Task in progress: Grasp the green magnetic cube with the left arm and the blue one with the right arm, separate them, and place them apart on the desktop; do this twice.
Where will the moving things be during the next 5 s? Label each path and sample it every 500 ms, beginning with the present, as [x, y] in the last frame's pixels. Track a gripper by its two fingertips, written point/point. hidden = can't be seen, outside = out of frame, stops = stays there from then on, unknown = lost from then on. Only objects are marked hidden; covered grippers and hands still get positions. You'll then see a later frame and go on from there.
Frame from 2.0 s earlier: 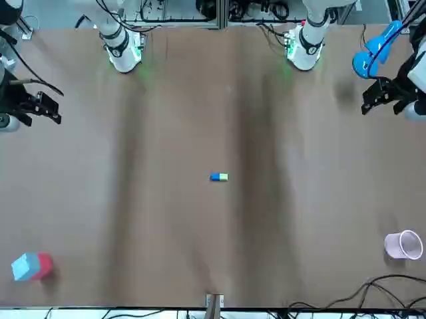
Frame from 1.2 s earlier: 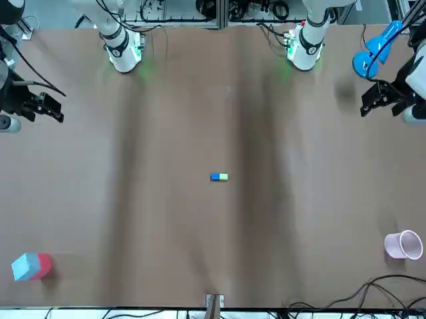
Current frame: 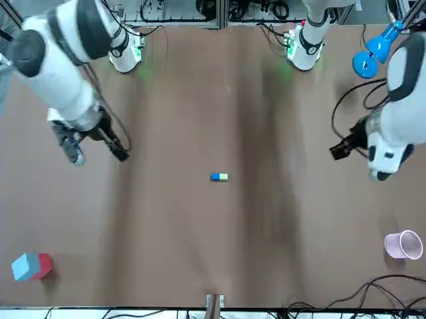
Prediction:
left gripper: [122, 160]/[128, 156] [174, 159]/[178, 156] [188, 170]/[192, 166] [203, 182]/[206, 176] [210, 190]/[212, 181] [213, 192]/[215, 180] [214, 193]/[215, 177] [213, 191]/[215, 175] [214, 190]/[216, 174] [215, 187]/[217, 173] [216, 185]/[217, 172]
right gripper: [335, 159]/[330, 150] [312, 185]/[306, 175] [286, 188]/[281, 178] [260, 191]/[256, 182] [246, 194]/[242, 184] [239, 194]/[236, 184] [234, 190]/[231, 178] [232, 188]/[230, 175] [232, 189]/[230, 174] [230, 187]/[228, 173] [230, 186]/[228, 172]

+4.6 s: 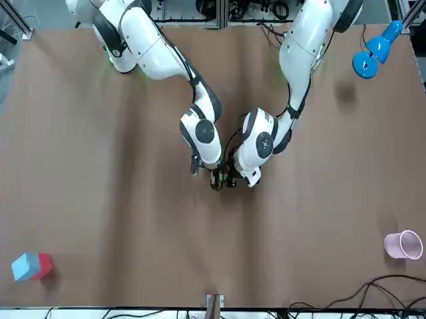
green magnetic cube: [226, 176] [226, 176] [226, 175] [226, 175] [226, 175] [227, 175] [228, 175] [235, 180] [246, 189] [272, 217] [272, 235]
right gripper: [230, 186]/[228, 172] [230, 185]/[228, 172] [230, 185]/[228, 171] [230, 183]/[228, 171] [229, 181]/[227, 171] [229, 181]/[228, 171] [230, 181]/[228, 171] [238, 186]/[236, 177] [250, 195]/[247, 185] [275, 223]/[272, 214] [274, 240]/[272, 231]

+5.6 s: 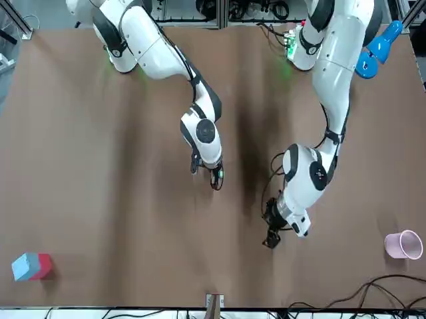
right gripper: [269, 247]/[269, 235] [250, 221]/[246, 211] [239, 201]/[236, 190] [234, 193]/[231, 182] [230, 188]/[227, 175] [227, 185]/[225, 171] [226, 182]/[224, 170] [226, 179]/[224, 170] stops

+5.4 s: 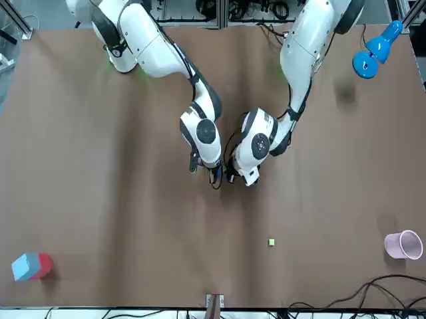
green magnetic cube: [226, 171] [236, 165] hidden hidden hidden hidden [260, 97] stops
left gripper: [214, 180]/[216, 171] [214, 180]/[216, 171] [212, 186]/[214, 171] [206, 188]/[208, 174] [200, 187]/[202, 176] [194, 182]/[196, 175] stops
right gripper: [229, 177]/[226, 167] [240, 171]/[237, 162] [248, 142]/[246, 133] [254, 116]/[252, 108] [260, 102]/[259, 94] [253, 122]/[252, 110] [253, 156]/[250, 146] [241, 171]/[238, 160] [228, 187]/[225, 175] [227, 190]/[224, 175] [225, 189]/[222, 173]

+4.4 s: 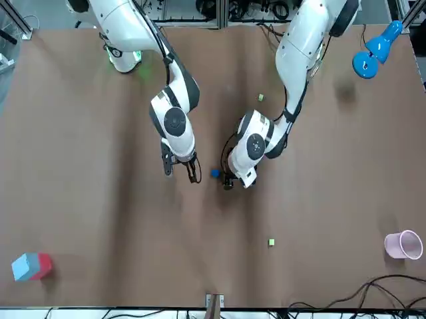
left gripper: [193, 182]/[194, 175] [193, 182]/[194, 175] [193, 182]/[194, 175] [193, 182]/[194, 175] [193, 182]/[194, 175] [196, 183]/[198, 174] [202, 185]/[205, 173] [207, 186]/[209, 173] [209, 187]/[212, 173] stops
right gripper: [227, 189]/[224, 175] [226, 190]/[222, 173] [222, 185]/[220, 170] [221, 181]/[219, 170] [221, 179]/[219, 170] [221, 178]/[219, 169] [222, 181]/[220, 173] stops

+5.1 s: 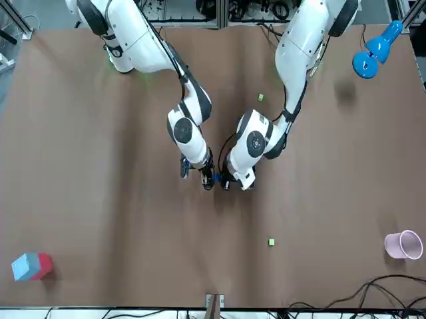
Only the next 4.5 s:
blue magnetic cube: [215, 177] [215, 177] [215, 177] [214, 176] [209, 170] [204, 159] hidden hidden hidden hidden
left gripper: [210, 187]/[213, 173] [211, 185]/[214, 173] [212, 182]/[214, 174] [211, 181]/[213, 173] [207, 175]/[209, 167] [202, 160]/[203, 153] [197, 130]/[198, 125] [203, 99]/[204, 94] [201, 93]/[203, 88] [199, 88]/[201, 82]
right gripper: [222, 183]/[220, 174] [222, 183]/[220, 174] [222, 183]/[220, 174] [222, 183]/[220, 174] [222, 182]/[220, 173] [221, 179]/[219, 170] [222, 180]/[219, 170] [236, 189]/[233, 180] [279, 179]/[275, 171] [323, 168]/[318, 163]

